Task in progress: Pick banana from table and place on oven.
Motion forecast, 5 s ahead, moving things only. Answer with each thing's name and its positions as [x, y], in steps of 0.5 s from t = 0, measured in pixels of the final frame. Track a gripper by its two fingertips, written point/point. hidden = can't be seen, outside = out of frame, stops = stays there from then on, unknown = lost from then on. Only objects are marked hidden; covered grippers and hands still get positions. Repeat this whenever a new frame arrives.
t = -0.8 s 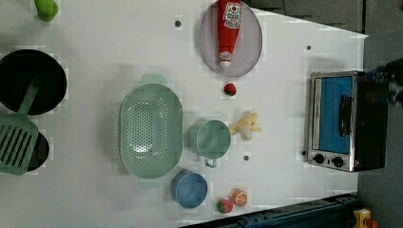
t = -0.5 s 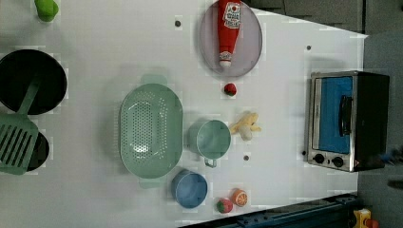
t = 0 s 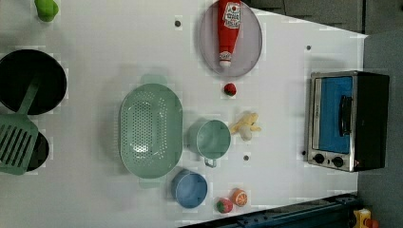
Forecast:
peeled plush banana: [246, 126] [246, 126] [246, 126] [246, 126] [246, 126] [246, 127] [250, 120] [284, 114] [352, 115] [391, 110] [395, 119]
black robot gripper: outside outside [279, 123]/[298, 141] [257, 116]/[275, 134] [242, 119]/[257, 136] [241, 125]/[251, 132] [245, 118]/[254, 125] [278, 111]/[289, 118] [349, 110]/[362, 118] [391, 104]/[399, 112] [391, 113]/[401, 121]

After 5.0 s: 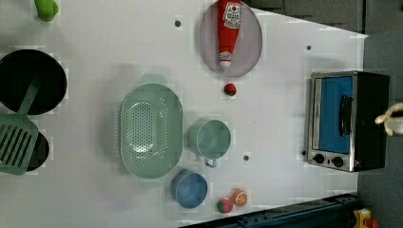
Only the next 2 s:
peeled plush banana: [395, 120] [399, 134] [389, 132] [382, 130] [382, 130]
black robot gripper: [390, 114]/[401, 122] [397, 129]/[401, 136] [392, 122]/[401, 133] [391, 111]/[401, 125] [398, 98]/[401, 113]

